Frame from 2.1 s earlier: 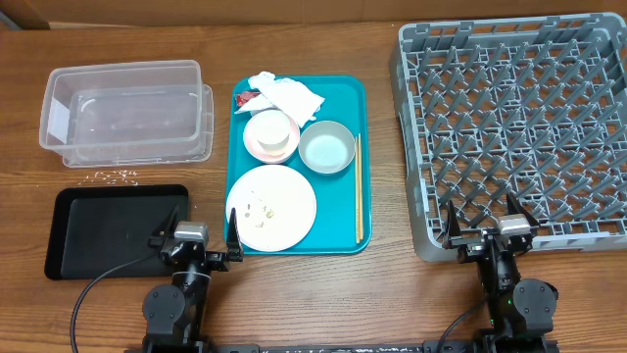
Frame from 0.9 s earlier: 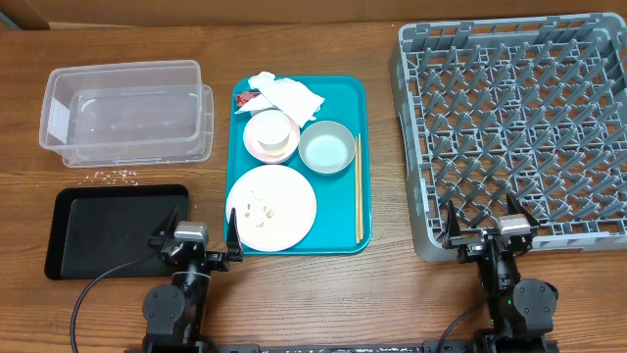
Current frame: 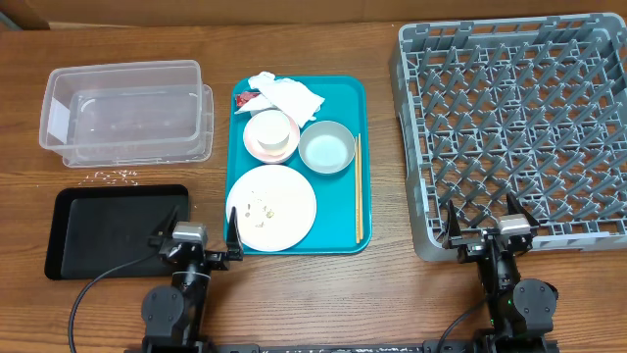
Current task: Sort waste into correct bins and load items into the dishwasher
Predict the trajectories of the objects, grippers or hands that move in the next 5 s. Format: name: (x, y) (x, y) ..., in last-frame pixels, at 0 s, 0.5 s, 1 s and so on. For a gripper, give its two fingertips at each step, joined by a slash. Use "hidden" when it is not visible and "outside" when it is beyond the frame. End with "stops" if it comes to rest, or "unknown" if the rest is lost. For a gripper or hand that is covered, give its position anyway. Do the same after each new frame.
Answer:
crumpled white napkin: (288, 96) (288, 96) (288, 96) (288, 96) (288, 96) (288, 96) (288, 96) (288, 94) (281, 78) (244, 49) (159, 78)
robot's left gripper: (181, 204)/(234, 208) (217, 195)/(259, 222) (198, 172)/(250, 189) (214, 129)/(266, 134) (213, 57)/(267, 58) (240, 64)/(285, 63) (255, 89)/(281, 88) (268, 91)/(268, 91) (266, 61)/(266, 61) (197, 27)/(197, 27) (122, 78)/(142, 58)

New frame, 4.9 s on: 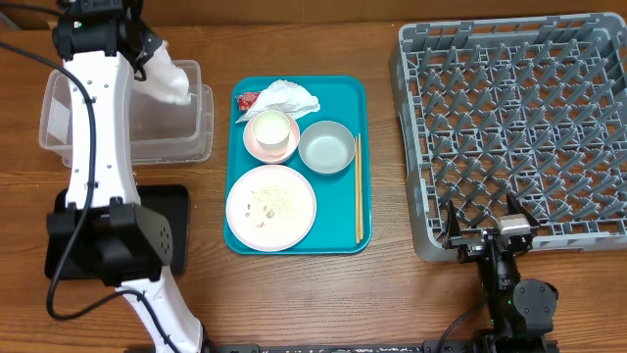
crumpled white napkin: (160, 75) (157, 94) (153, 114) (151, 129) stops
crumpled white napkin: (281, 101) (281, 101) (281, 101) (281, 101) (279, 91) (278, 81) (234, 90) (180, 103) (147, 112) stops
robot's left gripper: (124, 65)/(133, 56) (150, 73)/(169, 56) (270, 48)/(310, 53) (263, 79)/(301, 89) (278, 94)/(283, 96) (275, 73)/(275, 73) (218, 34)/(218, 34) (99, 92)/(124, 63) (158, 67)/(191, 42) (238, 62)/(280, 61) (243, 98)/(282, 101)

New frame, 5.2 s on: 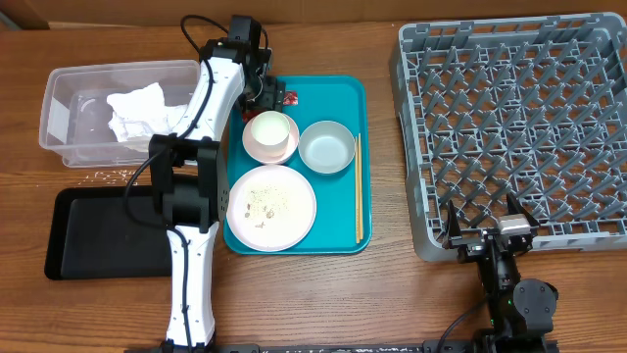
red foil wrapper: (266, 102) (265, 101) (239, 66) (189, 45) (153, 103) (146, 115) stops
robot's left gripper: (247, 102)/(278, 105) (262, 105)/(262, 105) (242, 55)/(242, 55) (124, 67)/(124, 67) (113, 107)/(124, 94) (183, 77)/(187, 74) (231, 90)/(231, 90) (202, 101)/(204, 101) (166, 107)/(220, 92) (89, 129)/(134, 94) (84, 132)/(128, 95)

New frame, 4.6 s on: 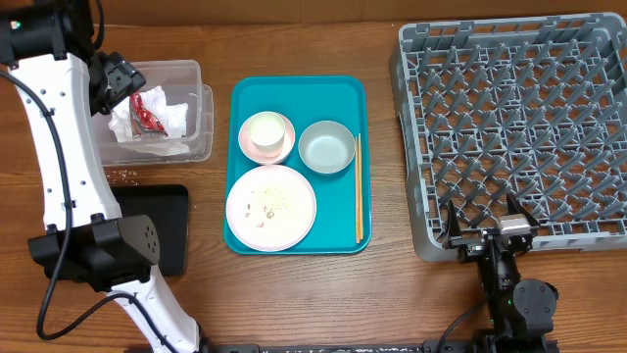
robot's right gripper: (451, 202)/(506, 194) (431, 209)/(486, 185) (420, 261)/(470, 211) (449, 182)/(506, 139) (385, 73)/(424, 49) (314, 97)/(351, 90) (289, 139)/(323, 132) (297, 166)/(320, 158) (291, 178)/(314, 165) (296, 170)/(316, 159) (305, 169)/(322, 160)

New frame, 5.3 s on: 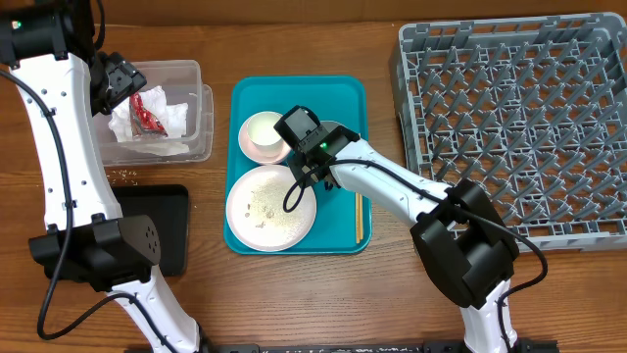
pale grey bowl: (326, 147) hidden hidden (481, 83) (483, 86) (485, 88) (487, 90) (480, 92) (498, 99) (499, 110) (500, 122)
robot's right gripper: (309, 167)/(318, 162) (314, 163)/(315, 163) (346, 83)/(347, 83) (482, 68)/(482, 68) (488, 85)/(488, 85) (488, 83)/(488, 83) (497, 72)/(497, 73) (493, 74)/(493, 74) (525, 82)/(524, 86) (559, 72)/(560, 93) (522, 75)/(537, 93)

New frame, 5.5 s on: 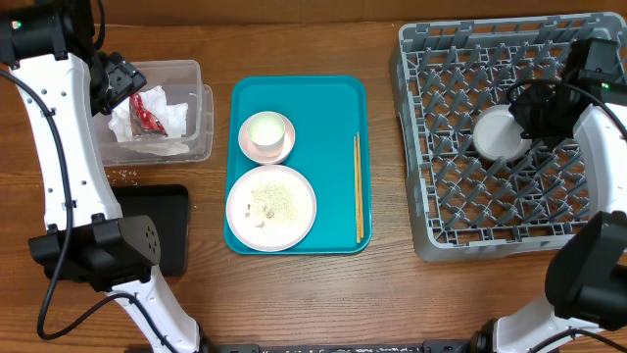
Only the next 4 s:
robot's right gripper: (518, 117)/(518, 117) (511, 130)/(511, 130) (513, 128)/(513, 128) (517, 116)/(517, 116) (412, 89)/(436, 103) (251, 124)/(293, 115) (233, 144)/(265, 130) (238, 148)/(266, 129) (247, 151)/(266, 135)

